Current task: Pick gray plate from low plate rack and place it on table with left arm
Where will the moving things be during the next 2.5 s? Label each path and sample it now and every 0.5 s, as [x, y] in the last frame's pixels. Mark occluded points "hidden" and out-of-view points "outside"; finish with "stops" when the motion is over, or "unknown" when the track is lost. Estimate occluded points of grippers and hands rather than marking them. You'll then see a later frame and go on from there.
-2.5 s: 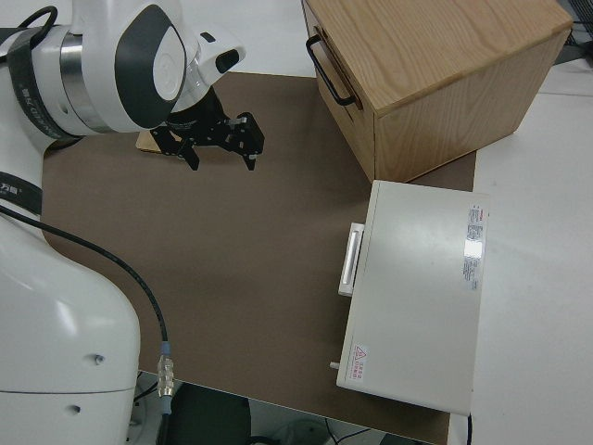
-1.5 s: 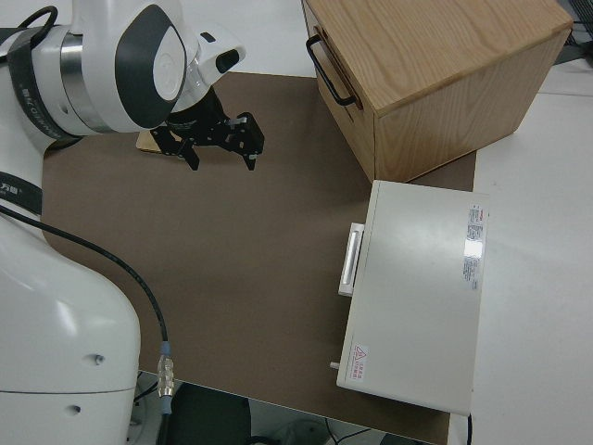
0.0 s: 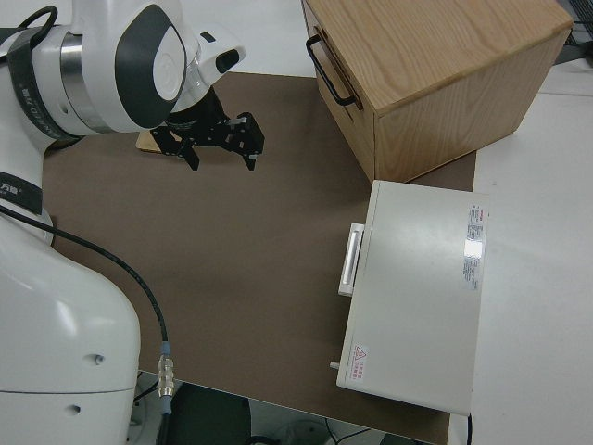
gray plate: [21, 229] [29, 230] [37, 230] [43, 231] stops

